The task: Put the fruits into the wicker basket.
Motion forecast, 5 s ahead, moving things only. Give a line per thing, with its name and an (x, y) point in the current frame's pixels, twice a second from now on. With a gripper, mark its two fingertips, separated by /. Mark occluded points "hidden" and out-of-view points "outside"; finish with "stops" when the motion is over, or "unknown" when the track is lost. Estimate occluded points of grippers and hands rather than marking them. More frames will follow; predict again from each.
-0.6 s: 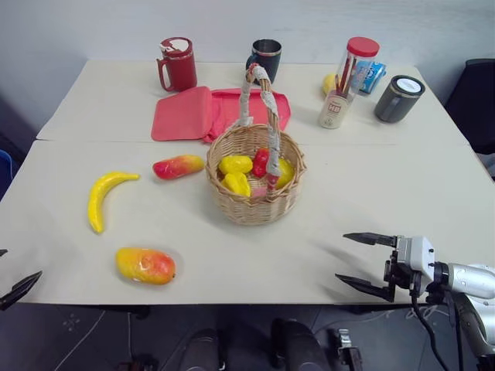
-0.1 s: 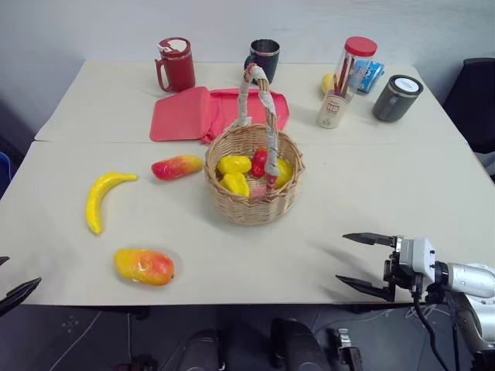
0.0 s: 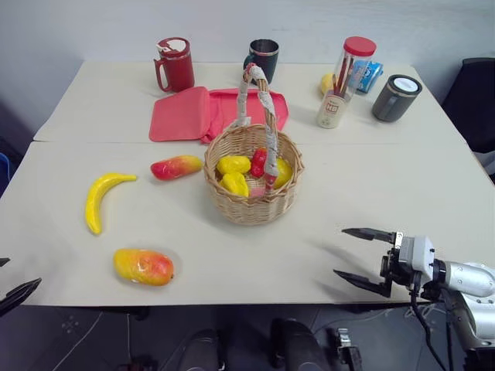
yellow banana: (102, 195) (97, 191) (93, 186) (122, 159) (241, 139) (241, 160) (247, 160) (241, 160) (242, 160) (249, 160) (245, 158)
large yellow-orange mango: (145, 266) (145, 266) (145, 266) (152, 262) (149, 264) (146, 266) (151, 263) (146, 267) (157, 238) (202, 175) (243, 158)
wicker basket: (255, 166) (256, 166) (257, 166) (264, 165) (260, 165) (256, 165) (262, 165) (256, 165) (258, 165) (265, 163) (262, 160)
left gripper: (10, 259)/(42, 279) (38, 232)/(60, 245) (67, 204)/(78, 211) (114, 157)/(121, 164) (215, 122)/(224, 139) (126, 144)/(146, 172) (49, 243)/(67, 271) (161, 236)/(151, 279) (173, 223)/(168, 262) (207, 160)/(220, 193) (198, 140)/(217, 166)
right gripper: (341, 230)/(333, 270) (342, 203)/(330, 245) (343, 176)/(327, 220) (346, 161)/(326, 207) (355, 167)/(329, 211) (338, 180)/(320, 228) (281, 205)/(281, 264) (283, 193)/(281, 248) (300, 183)/(292, 232) (320, 166)/(304, 209) (324, 157)/(304, 201)

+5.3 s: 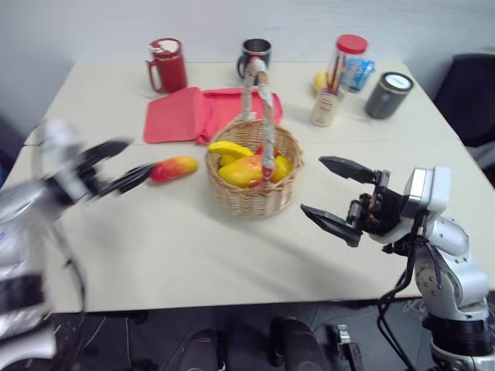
yellow banana: (238, 154) (258, 152) (244, 153) (244, 153) (244, 153) (244, 153) (250, 151) (255, 148) (330, 142) (381, 143) (384, 145)
large yellow-orange mango: (247, 170) (265, 170) (254, 171) (254, 171) (255, 170) (255, 170) (261, 169) (272, 163) (347, 158) (400, 158) (404, 159)
slender red-yellow mango: (172, 169) (192, 163) (179, 164) (183, 170) (212, 160) (240, 150) (268, 141) (274, 133) (352, 129) (404, 133) (405, 135)
wicker basket: (254, 160) (274, 161) (262, 160) (262, 160) (263, 160) (264, 160) (269, 160) (276, 152) (352, 148) (402, 151) (402, 153)
left gripper: (132, 141)/(155, 165) (65, 200)/(97, 213) (171, 153)/(189, 172) (182, 168)/(192, 180) (170, 173)/(182, 191) (159, 178)/(172, 201) (155, 166)/(170, 199) (186, 152)/(202, 188) (206, 150)/(220, 186) (197, 150)/(212, 185) (179, 160)/(194, 193)
right gripper: (319, 158)/(300, 205) (308, 137)/(284, 185) (348, 145)/(323, 188) (382, 165)/(353, 202) (347, 161)/(317, 195) (311, 158)/(281, 188) (271, 148)/(245, 175) (294, 152)/(282, 163) (372, 152)/(365, 157) (433, 155)/(410, 162) (461, 161)/(424, 177)

